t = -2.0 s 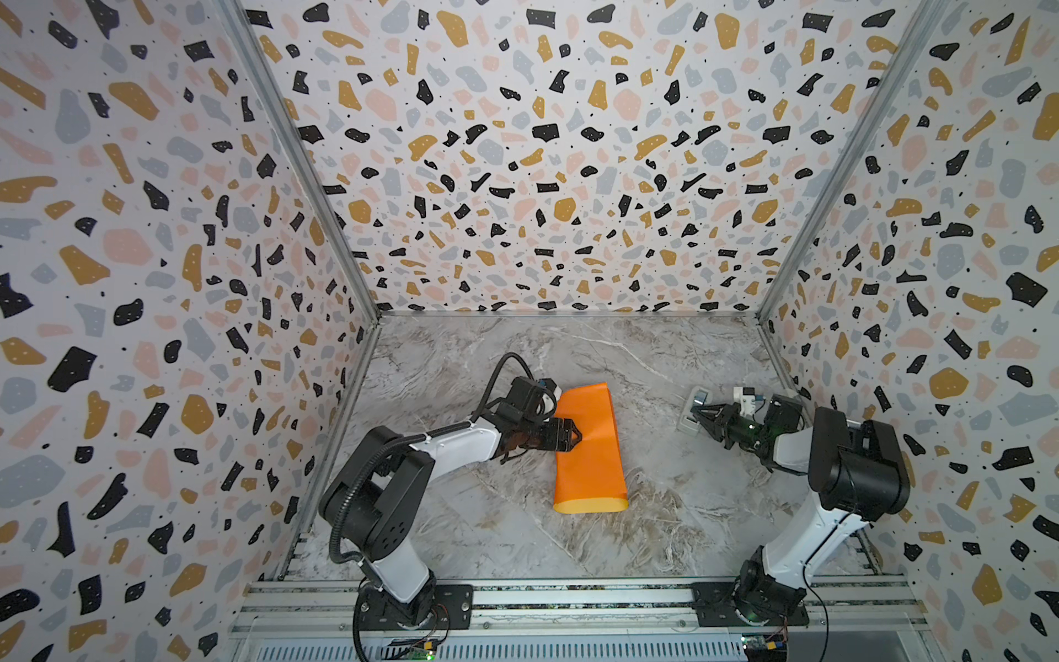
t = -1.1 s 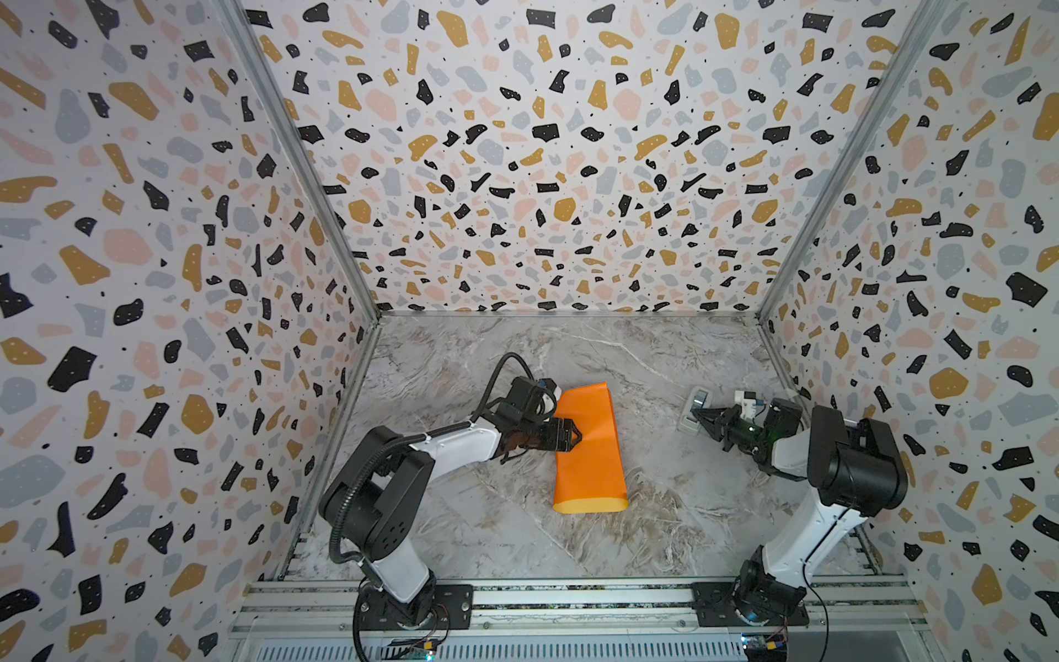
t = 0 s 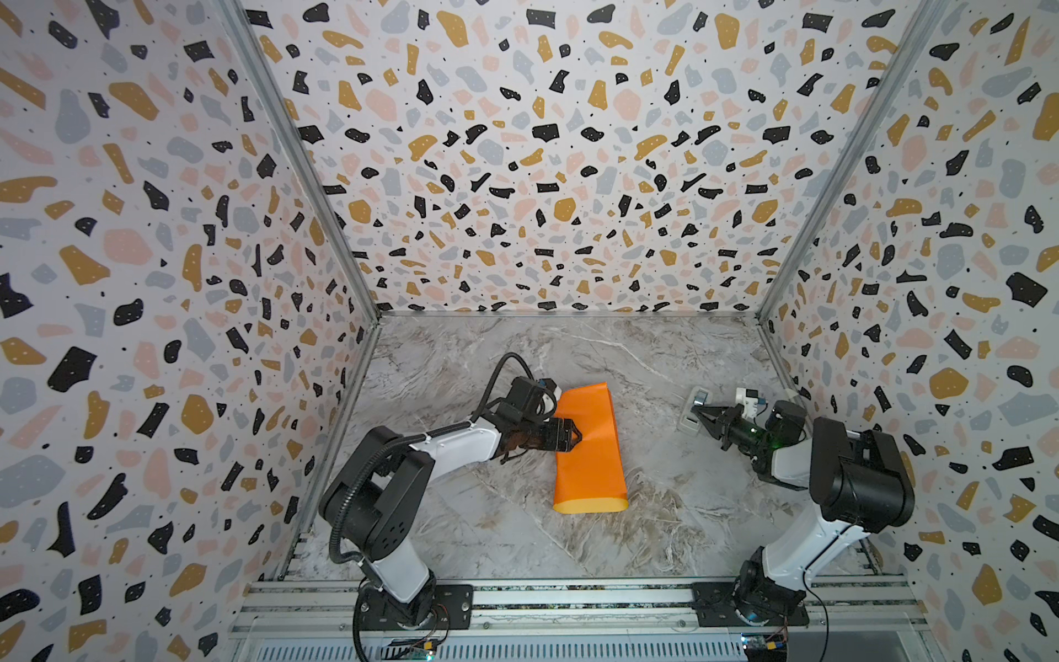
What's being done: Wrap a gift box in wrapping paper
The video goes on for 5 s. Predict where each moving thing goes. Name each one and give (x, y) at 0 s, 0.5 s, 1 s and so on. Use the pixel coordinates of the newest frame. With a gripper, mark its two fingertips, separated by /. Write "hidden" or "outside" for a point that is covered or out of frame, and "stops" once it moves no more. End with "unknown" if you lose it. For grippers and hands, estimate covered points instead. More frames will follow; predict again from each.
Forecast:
robot's right gripper: (693, 408)/(693, 408) (689, 420)/(689, 421) (687, 430)/(687, 431) (685, 435)/(685, 436) (689, 441)/(689, 441) (682, 423)/(682, 423) (630, 441)/(630, 442) (615, 422)/(615, 422) stops

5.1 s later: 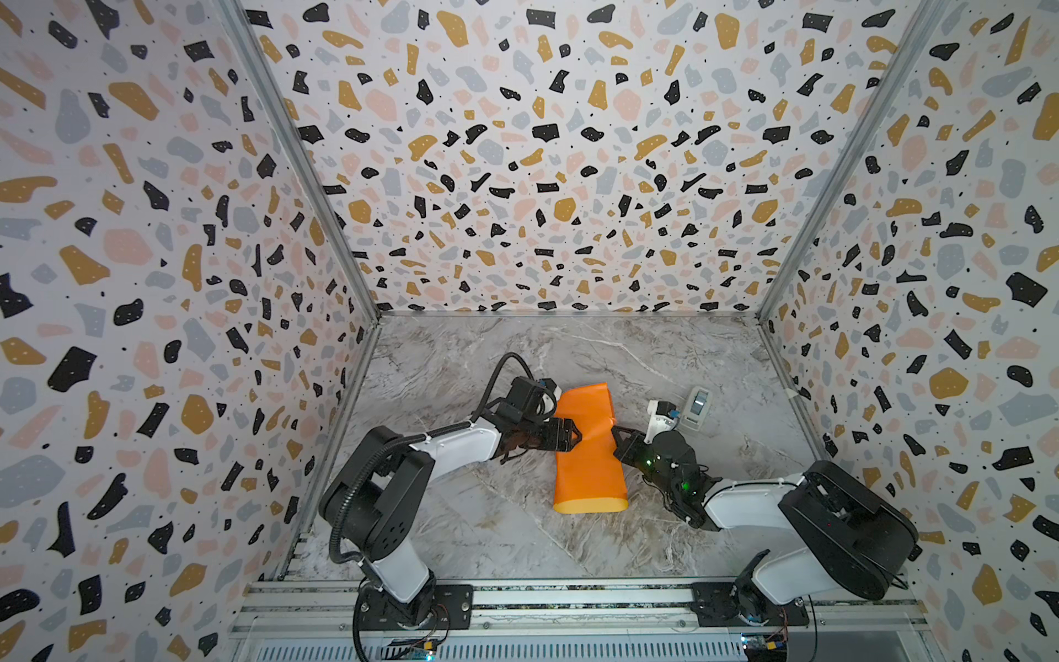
robot's right gripper: (615, 428)/(615, 428) (616, 430)/(616, 430) (614, 430)/(615, 430) (612, 431)/(616, 432) (612, 434)/(619, 437) (629, 416)/(651, 422) (600, 424)/(620, 422) (595, 438)/(613, 435) stops

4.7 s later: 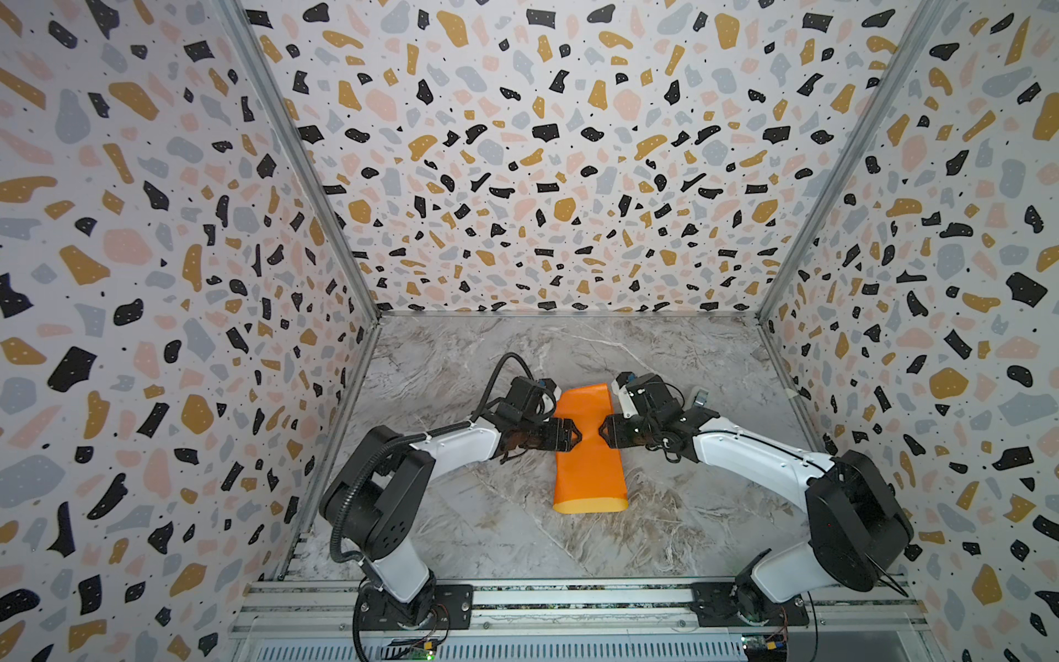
gift box in orange wrapping paper: (589, 447) (589, 447) (589, 447) (589, 447) (589, 447) (589, 447) (587, 442) (584, 434) stops
robot's left gripper: (552, 437)/(580, 439) (552, 437)/(580, 439) (552, 437)/(580, 439) (552, 437)/(580, 439) (550, 437)/(580, 438) (545, 430)/(572, 430) (557, 448)/(577, 447) (553, 423)/(579, 420) (527, 452)/(553, 454) (535, 448)/(564, 454) (538, 453)/(562, 460)
robot's right gripper: (599, 431)/(616, 429) (596, 433)/(613, 431) (592, 435)/(612, 434) (591, 430)/(613, 432) (614, 430)/(639, 429) (606, 451)/(628, 451) (597, 450)/(615, 451) (594, 418)/(613, 421) (594, 459)/(619, 452) stops

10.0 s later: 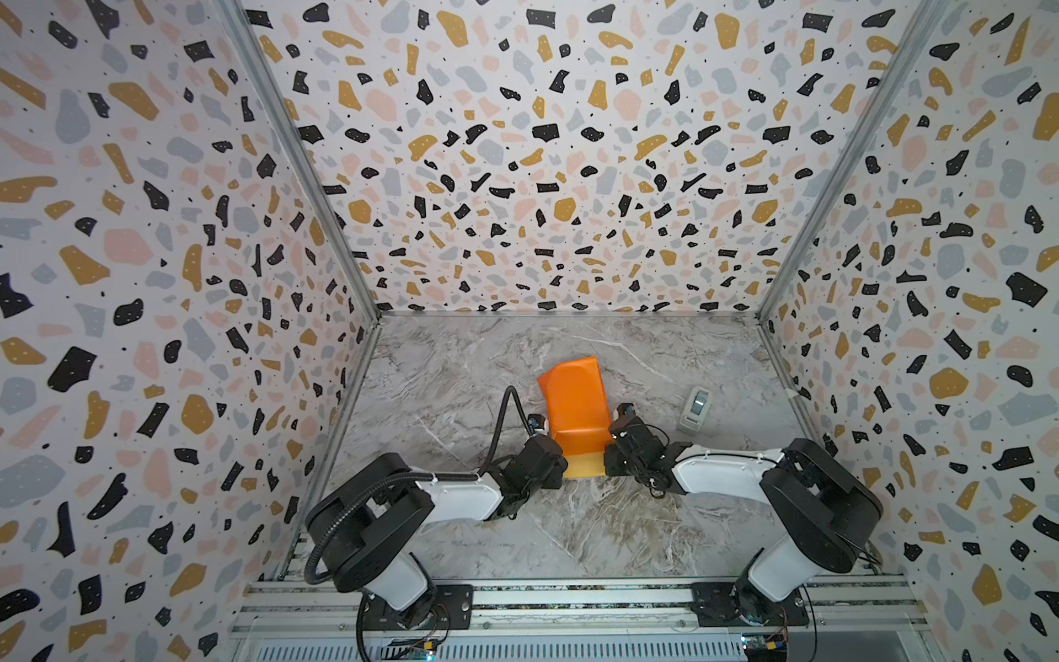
robot's left gripper: (548, 458)/(553, 459) (544, 457)/(558, 458) (543, 455)/(559, 457) (541, 448)/(565, 451) (538, 450)/(562, 454) (540, 439)/(566, 444) (537, 407)/(564, 422) (557, 412)/(571, 446) (577, 409)/(579, 442) stops

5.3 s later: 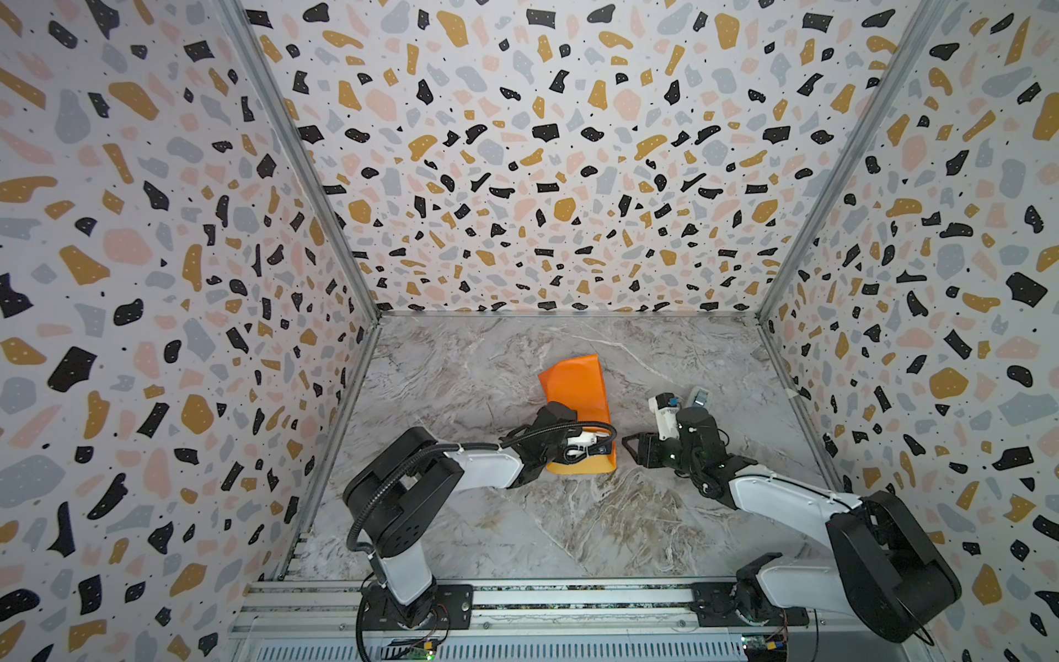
robot's right gripper: (623, 441)/(638, 441) (619, 444)/(628, 444) (609, 443)/(616, 443) (606, 442)/(612, 442) (603, 438)/(608, 438) (601, 438)/(604, 438) stops

